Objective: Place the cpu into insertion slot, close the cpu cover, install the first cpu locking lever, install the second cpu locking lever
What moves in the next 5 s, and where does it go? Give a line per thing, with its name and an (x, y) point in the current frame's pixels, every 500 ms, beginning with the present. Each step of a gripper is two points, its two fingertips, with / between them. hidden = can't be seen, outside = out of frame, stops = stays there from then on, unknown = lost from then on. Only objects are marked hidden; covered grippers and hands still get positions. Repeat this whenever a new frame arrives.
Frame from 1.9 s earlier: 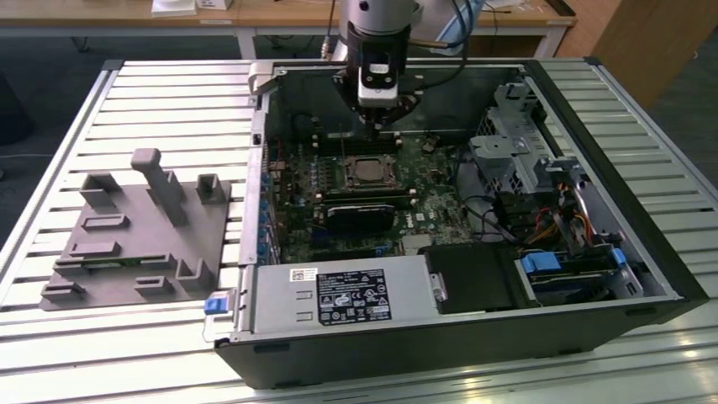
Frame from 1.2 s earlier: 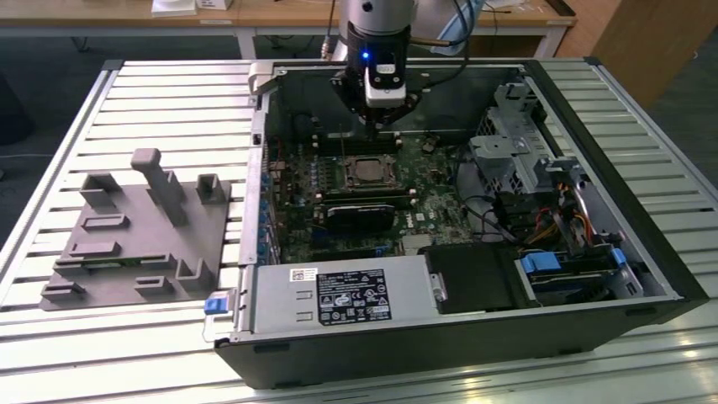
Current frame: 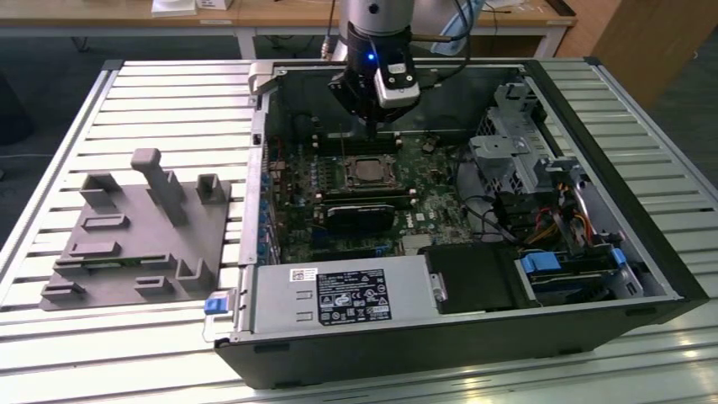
gripper: (371, 144)/(371, 144) (371, 144)/(371, 144) (371, 144)/(370, 144) (371, 144)/(370, 144) (370, 144)/(370, 144) (370, 144)/(370, 144) (370, 144)/(369, 144) (361, 144)/(361, 144) (355, 145)/(355, 145) (349, 146)/(349, 146) (341, 147)/(341, 147)

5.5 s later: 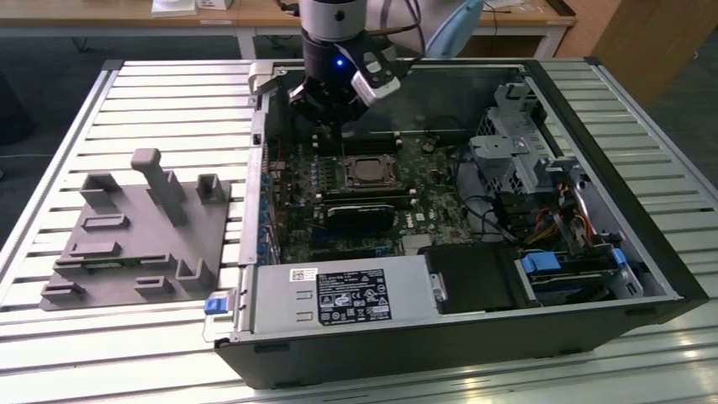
metal cpu locking lever: (342, 145) (342, 145) (342, 145) (343, 145) (344, 145) (354, 146) (363, 148) stops
gripper: (336, 147)/(336, 147) (335, 145)/(335, 145) (334, 142)/(334, 142) (335, 141)/(334, 141) (339, 140)/(339, 140) (347, 140)/(347, 140) (350, 140)/(350, 140) (353, 142)/(353, 142) (358, 143)/(358, 143) stops

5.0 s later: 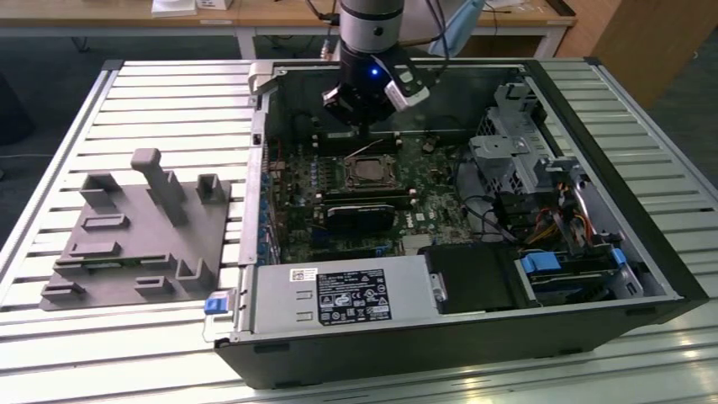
gripper: (361, 145)/(361, 145) (364, 146)/(364, 146) (367, 146)/(366, 146) (368, 147)/(368, 147) (370, 148)/(370, 148) (372, 150)/(372, 150) (374, 152)/(373, 152) (374, 154)/(374, 154) stops

